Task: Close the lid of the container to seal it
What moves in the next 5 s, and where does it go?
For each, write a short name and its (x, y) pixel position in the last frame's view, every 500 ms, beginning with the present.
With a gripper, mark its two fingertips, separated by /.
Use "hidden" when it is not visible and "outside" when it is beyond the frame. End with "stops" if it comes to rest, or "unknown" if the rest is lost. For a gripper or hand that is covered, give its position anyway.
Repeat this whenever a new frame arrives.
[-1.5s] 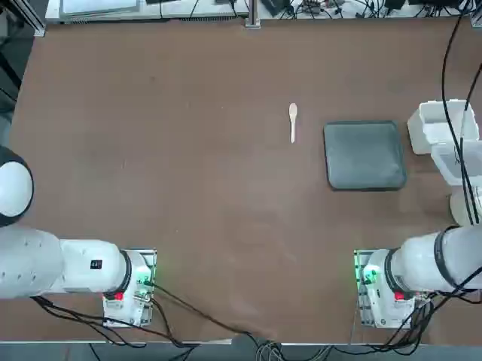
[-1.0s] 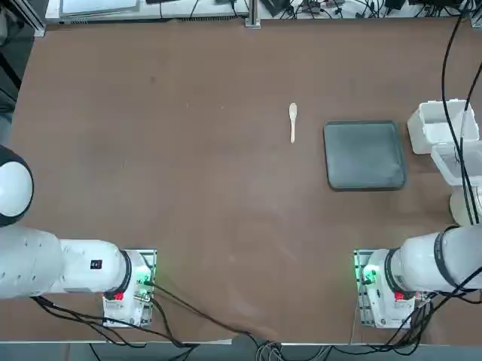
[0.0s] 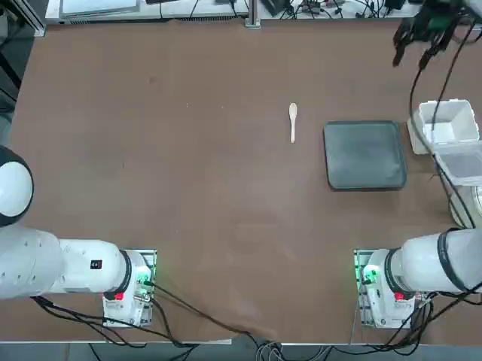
right gripper: (395, 65)/(421, 68) (395, 99)/(414, 101) (396, 133)/(407, 133) (402, 156)/(410, 153) (416, 170)/(423, 166) (425, 177)/(431, 173) (428, 180)/(434, 175) (427, 184)/(433, 179) (430, 183)/(436, 178) (435, 180)/(441, 175) (435, 180)/(441, 174)

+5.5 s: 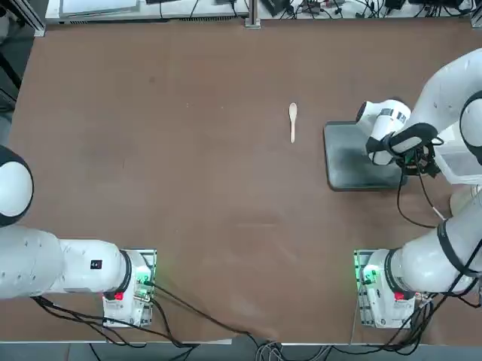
translucent white container lid: (462, 162) (462, 162) (462, 162) (462, 162) (462, 162) (464, 160) (465, 157) (467, 153) (468, 141) (468, 133) (464, 120)
right gripper: (434, 177)/(440, 171) (434, 177)/(440, 172) (434, 178)/(439, 172) (435, 179)/(440, 173) (436, 179)/(441, 173) (438, 177)/(442, 171) (440, 174)/(444, 168) (441, 170)/(446, 162) (445, 160)/(450, 153) (447, 145)/(453, 138) (451, 120)/(456, 112)

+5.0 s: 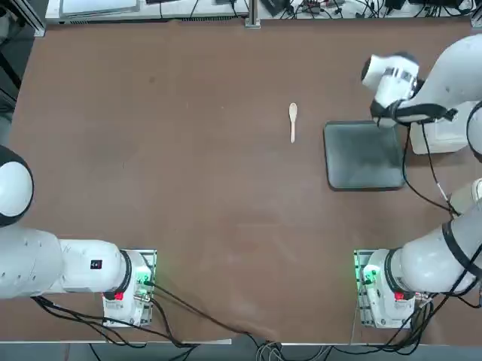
translucent white container lid: (464, 120) (459, 116) (457, 114) (457, 114) (456, 115) stops
right gripper: (451, 120)/(456, 112) (447, 103)/(453, 98) (449, 95)/(455, 92) (455, 100)/(461, 97) (453, 106)/(460, 103) (450, 105)/(457, 102) (449, 105)/(456, 102) stops

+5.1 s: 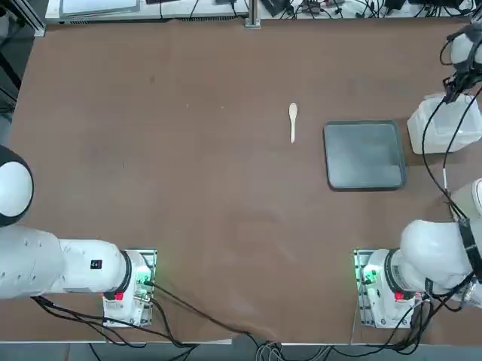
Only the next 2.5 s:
right gripper: (445, 103)/(453, 101) (447, 86)/(455, 85) (438, 62)/(447, 62) (427, 42)/(436, 43) (411, 36)/(424, 36) (408, 29)/(432, 28)

